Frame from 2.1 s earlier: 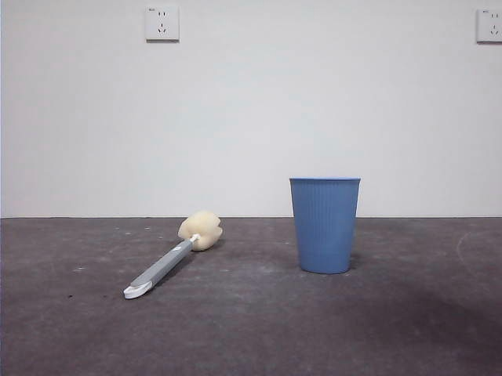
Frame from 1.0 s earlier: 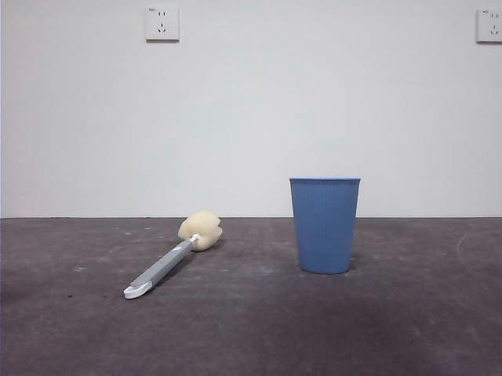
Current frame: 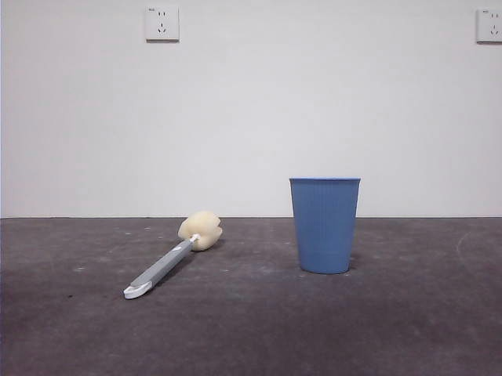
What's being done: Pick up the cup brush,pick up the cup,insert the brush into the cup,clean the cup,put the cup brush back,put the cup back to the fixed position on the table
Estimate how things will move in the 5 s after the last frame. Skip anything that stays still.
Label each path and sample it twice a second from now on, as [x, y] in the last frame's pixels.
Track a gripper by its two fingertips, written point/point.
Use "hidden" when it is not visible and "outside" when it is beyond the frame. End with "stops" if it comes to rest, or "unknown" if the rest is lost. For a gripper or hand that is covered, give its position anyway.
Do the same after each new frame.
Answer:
cup brush with grey handle and sponge head: [177, 253] [177, 253] [177, 253] [177, 253] [177, 253] [182, 234] [169, 130] [130, 70] [123, 71] [119, 76] [118, 80]
left gripper: outside outside [81, 211]/[156, 200] [113, 266]/[179, 272] [133, 278]/[165, 283] [139, 260]/[157, 265] [119, 152]/[135, 155] [69, 91]/[84, 91] [59, 91]/[73, 91] [51, 96]/[65, 96] [44, 99]/[59, 100]
right gripper: outside outside outside outside outside outside outside [326, 157]/[396, 182] [300, 205]/[368, 216] [295, 212]/[356, 220] [289, 211]/[346, 219]

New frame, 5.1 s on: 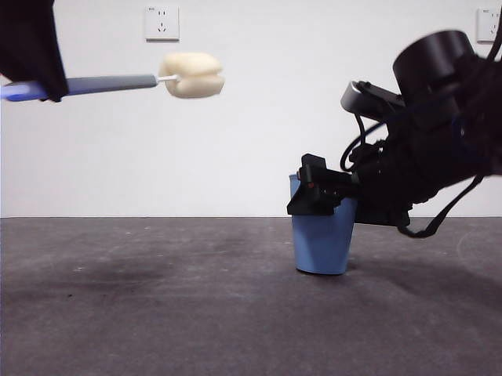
cup brush with grey handle and sponge head: [118, 81] [118, 113] [149, 149] [188, 172] [211, 180] [199, 179] [213, 174] [194, 172] [183, 184] [183, 206] [188, 250]
blue plastic cup: [323, 224] [399, 197] [394, 180] [376, 170] [371, 168] [397, 169] [377, 166] [435, 134] [456, 81] [444, 27] [443, 28]
left gripper: [43, 100]/[57, 101] [4, 126]/[14, 129] [24, 161]/[30, 164] [71, 185]/[77, 189] [114, 194]/[122, 198] [94, 194]/[101, 197] [119, 190]/[127, 192] [97, 188]/[105, 191] [109, 202]/[122, 207] [144, 227]/[164, 235] [153, 275]/[174, 282]
right gripper: [288, 211]/[344, 219] [363, 217]/[402, 192] [375, 221]/[395, 201] [364, 221]/[380, 201] [368, 224]/[382, 202] [391, 222]/[401, 201] [372, 222]/[386, 200] [426, 181]/[440, 162] outside outside outside

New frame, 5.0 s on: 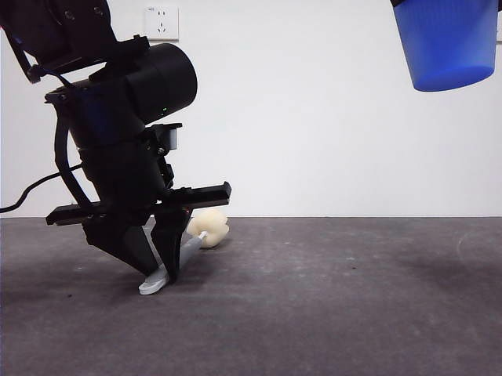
blue plastic cup: [444, 28] [420, 52] [352, 146] [341, 213] [343, 223] stops
left gripper: [154, 275]/[173, 282] [136, 255]/[194, 250] [116, 131]/[176, 112] [74, 76]/[136, 48] [73, 76]/[133, 49] [72, 77]/[131, 52] [66, 88]/[117, 58] [72, 84]/[103, 64] [81, 75]/[92, 70] outside outside
right gripper: outside [371, 32]/[460, 39] [314, 138]/[375, 144] [307, 204]/[362, 207] [307, 220]/[367, 221] [322, 188]/[389, 192] [376, 79]/[452, 115] [433, 42]/[484, 89] [486, 32]/[500, 78] stops

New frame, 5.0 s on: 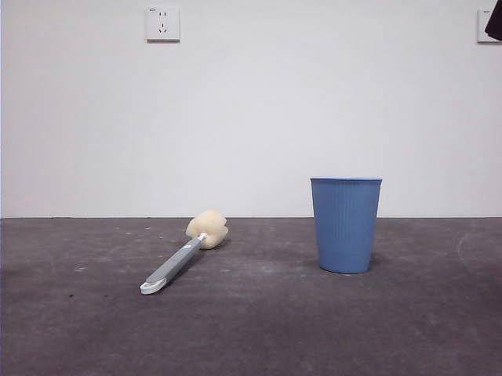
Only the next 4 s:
right gripper: [486, 32]/[500, 78] [486, 32]/[500, 78] [486, 32]/[500, 78] [486, 32]/[500, 78] [486, 32]/[500, 78] [480, 14]/[491, 21] outside outside outside

